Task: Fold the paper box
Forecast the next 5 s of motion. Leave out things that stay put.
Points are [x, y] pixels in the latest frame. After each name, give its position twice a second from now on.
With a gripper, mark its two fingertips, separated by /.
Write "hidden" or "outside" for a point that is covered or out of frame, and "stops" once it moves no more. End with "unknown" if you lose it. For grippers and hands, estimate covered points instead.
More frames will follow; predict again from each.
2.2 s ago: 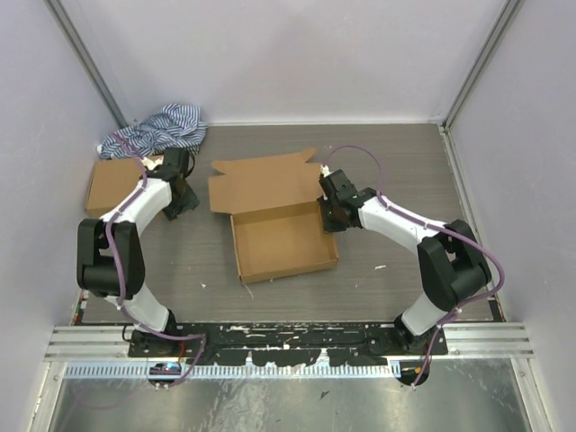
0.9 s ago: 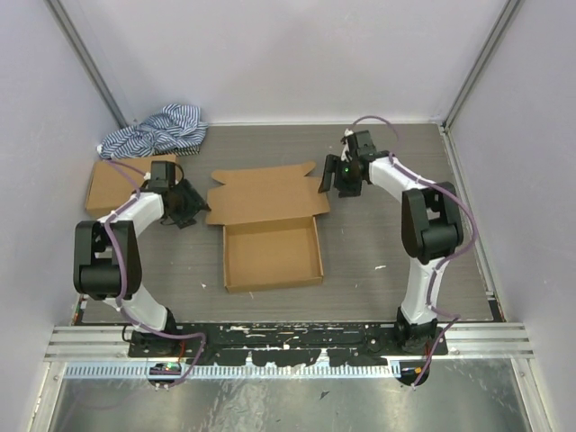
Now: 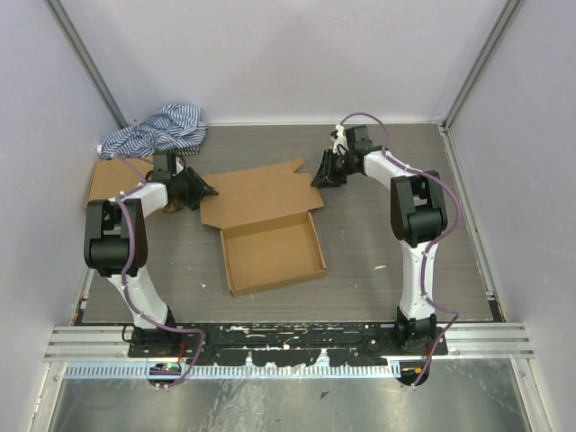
brown cardboard box with folding lid: [266, 225] [269, 221] [274, 224] [280, 216] [288, 211] [292, 217] [292, 212] [296, 207] [300, 200] [300, 200] [298, 205]
robot's left gripper: [211, 200]/[217, 193] [216, 188]/[216, 188] [224, 185]/[224, 185] [231, 177]/[231, 177] [239, 176]/[239, 176] [245, 182]/[245, 182] [245, 183]/[245, 183] [246, 184]/[246, 184] [236, 170]/[241, 173] [234, 165]/[240, 169] [242, 178]/[245, 179]
robot's right gripper: [311, 185]/[316, 186] [313, 183]/[316, 184] [314, 178]/[331, 181] [337, 163]/[358, 162] [345, 189]/[367, 185] [347, 182]/[370, 175] [340, 187]/[354, 180] [346, 180]/[347, 180] [358, 177]/[358, 177] [353, 183]/[353, 183] [351, 187]/[351, 187]

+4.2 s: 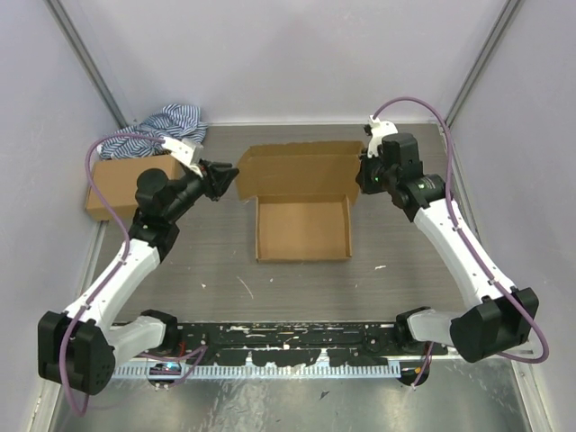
brown cardboard box with folding lid: [301, 198] [299, 203] [296, 208] [294, 209] [293, 209] [295, 207] [293, 186] [294, 204] [296, 211] [296, 217] [297, 220]
robot's left gripper: [233, 166]/[238, 169] [240, 174]/[245, 178] [240, 176]/[244, 178] [233, 186]/[240, 190] [243, 185]/[243, 185] [245, 185]/[245, 185] [246, 157]/[246, 157] [246, 180]/[247, 180] [247, 185]/[249, 184] [250, 201]/[252, 200] [249, 194]/[251, 193]
robot's right gripper: [358, 179]/[358, 178] [351, 187]/[351, 187] [351, 187]/[351, 187] [349, 188]/[349, 188] [345, 190]/[346, 190] [343, 183]/[344, 183] [346, 170]/[346, 170] [341, 184]/[342, 184] [343, 193]/[344, 193] [345, 205]/[346, 205] [343, 205]/[358, 207]

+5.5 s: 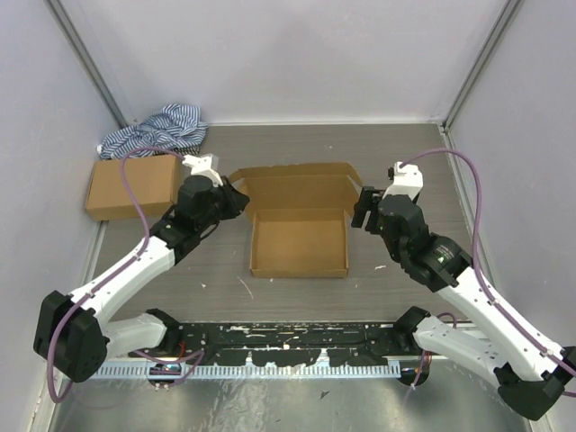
brown cardboard box with folding lid: [298, 219] [294, 210] [295, 210] [297, 213] [299, 222] [300, 233] [297, 238] [294, 239] [292, 242] [291, 241] [290, 231]
robot's left gripper: [246, 198]/[247, 197] [241, 191]/[243, 191] [242, 191]/[243, 191] [244, 191]/[244, 191] [251, 196]/[251, 196] [256, 216]/[256, 216] [243, 242]/[248, 242] [233, 262]/[235, 262] [237, 230]/[239, 230] [256, 237]/[256, 237] [256, 237]/[256, 237]
robot's right gripper: [356, 205]/[384, 207] [351, 205]/[374, 203] [349, 190]/[367, 189] [345, 182]/[346, 182] [348, 203]/[348, 203] [348, 216]/[349, 216] [334, 252]/[365, 253] [332, 259]/[360, 256] [335, 246]/[338, 246] [325, 247]/[325, 247] [321, 229]/[321, 229]

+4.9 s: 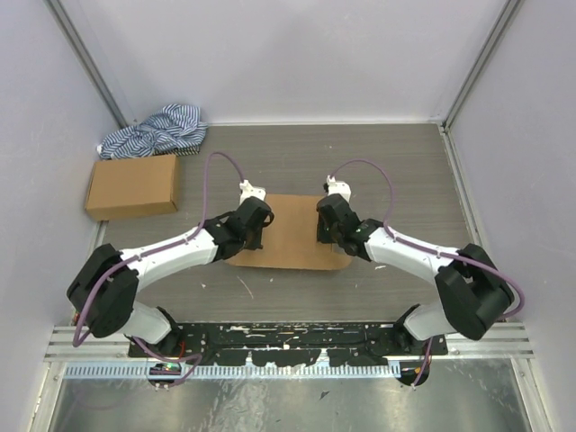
brown cardboard box with folding lid: [291, 232] [288, 224] [286, 217] stops
robot's left gripper: [255, 238]/[255, 238] [257, 220]/[257, 220] [255, 216]/[255, 216] [213, 232]/[238, 230] [213, 230]/[239, 226] [204, 231]/[233, 228] [213, 233]/[242, 233] [219, 240]/[246, 241] [221, 228]/[249, 229] [229, 230]/[256, 232] [231, 239]/[258, 242]
robot's right gripper: [321, 231]/[321, 231] [318, 215]/[318, 215] [325, 214]/[325, 214] [332, 207]/[358, 212] [331, 235]/[359, 241] [324, 239]/[353, 241] [313, 242]/[343, 241] [308, 242]/[338, 241] [305, 245]/[335, 242] stops

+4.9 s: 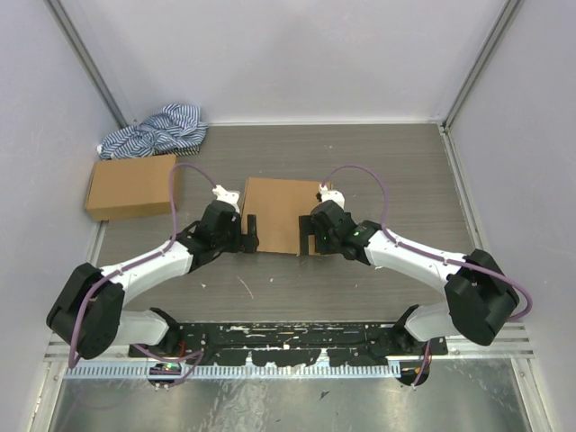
brown cardboard box with folding lid: [287, 216] [287, 218] [288, 220] [288, 222] [287, 223] [287, 224] [287, 225] [287, 227] stops
robot's left gripper: [231, 238]/[257, 241] [236, 241]/[261, 244] [238, 246]/[260, 247] [240, 249]/[261, 251] [239, 252]/[260, 254] [239, 252]/[260, 254] [238, 253]/[259, 255] [239, 257]/[259, 258] stops
robot's right gripper: [302, 246]/[332, 243] [300, 250]/[328, 246] [304, 253]/[331, 250] [307, 253]/[334, 251] [307, 253]/[334, 250] [308, 254]/[335, 251] [307, 254]/[335, 251] [307, 257]/[334, 253] stops

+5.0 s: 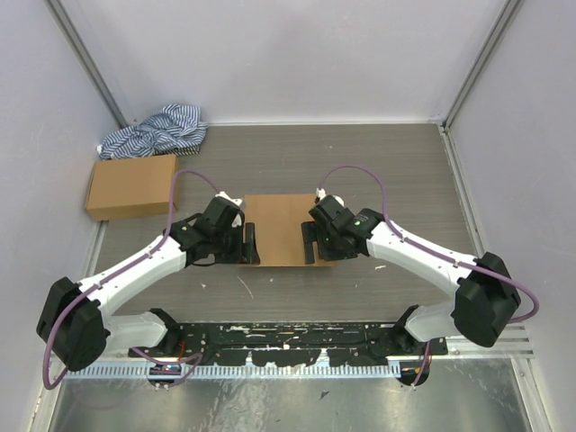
robot's left gripper: [240, 261]/[259, 261] [241, 262]/[260, 261] [237, 261]/[256, 261] [236, 261]/[254, 261] [233, 261]/[253, 262] [235, 262]/[251, 263] [233, 262]/[248, 263] [234, 264]/[247, 266] [235, 266]/[248, 267] [231, 263]/[244, 264] [238, 252]/[243, 252]
robot's right gripper: [307, 261]/[335, 258] [307, 260]/[335, 257] [305, 258]/[333, 255] [304, 259]/[331, 256] [303, 258]/[330, 256] [303, 258]/[330, 255] [302, 258]/[329, 255] [302, 258]/[329, 255] [303, 260]/[329, 257] [305, 263]/[330, 260] [312, 229]/[323, 228]

